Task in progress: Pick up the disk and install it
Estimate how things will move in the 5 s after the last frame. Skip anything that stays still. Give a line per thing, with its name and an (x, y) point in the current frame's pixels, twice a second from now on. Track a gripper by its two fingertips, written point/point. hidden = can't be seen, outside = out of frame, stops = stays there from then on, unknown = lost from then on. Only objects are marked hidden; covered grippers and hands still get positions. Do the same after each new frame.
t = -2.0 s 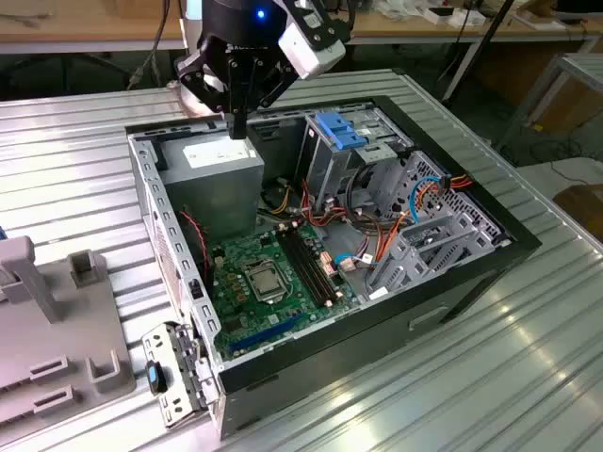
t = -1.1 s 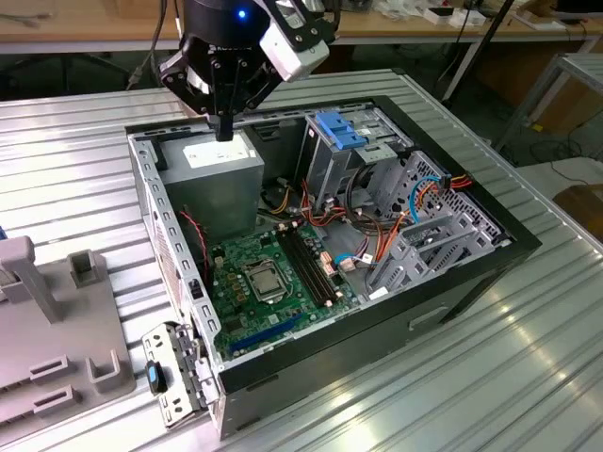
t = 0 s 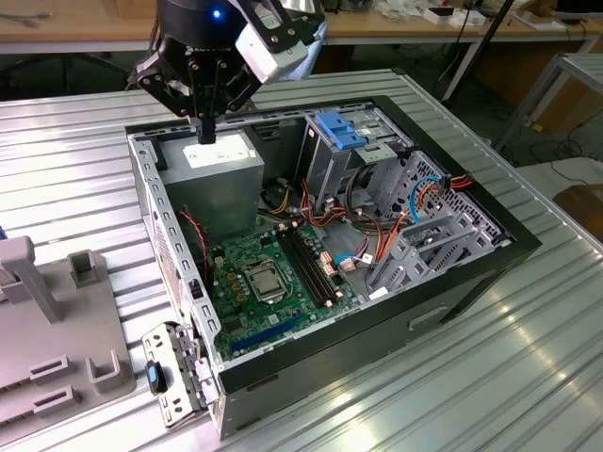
gripper: (210, 141)/(210, 141) (200, 142)/(200, 143) (191, 144)/(190, 144) (184, 145)/(184, 145) (177, 146)/(176, 146) (169, 148)/(169, 148) (159, 149)/(159, 149) (152, 151)/(151, 151) (143, 152)/(142, 152) (134, 154)/(133, 154) (126, 155)/(125, 155)

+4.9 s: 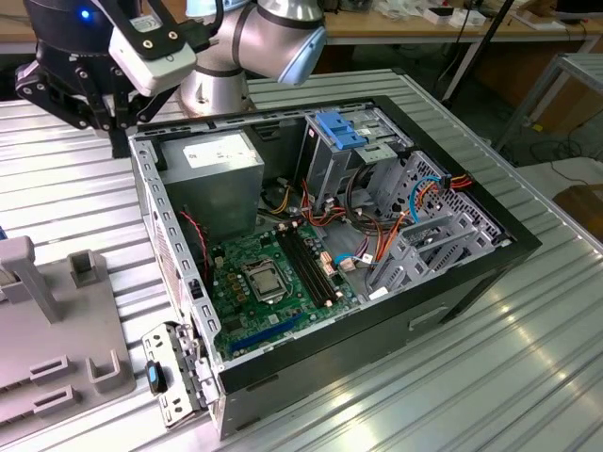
gripper: (127, 155)/(127, 155) (119, 156)/(118, 156) (109, 158)/(108, 158) (95, 160)/(94, 160) (67, 163)/(66, 163) (42, 165)/(41, 165) (27, 167)/(26, 167) (10, 170)/(9, 170) outside outside outside

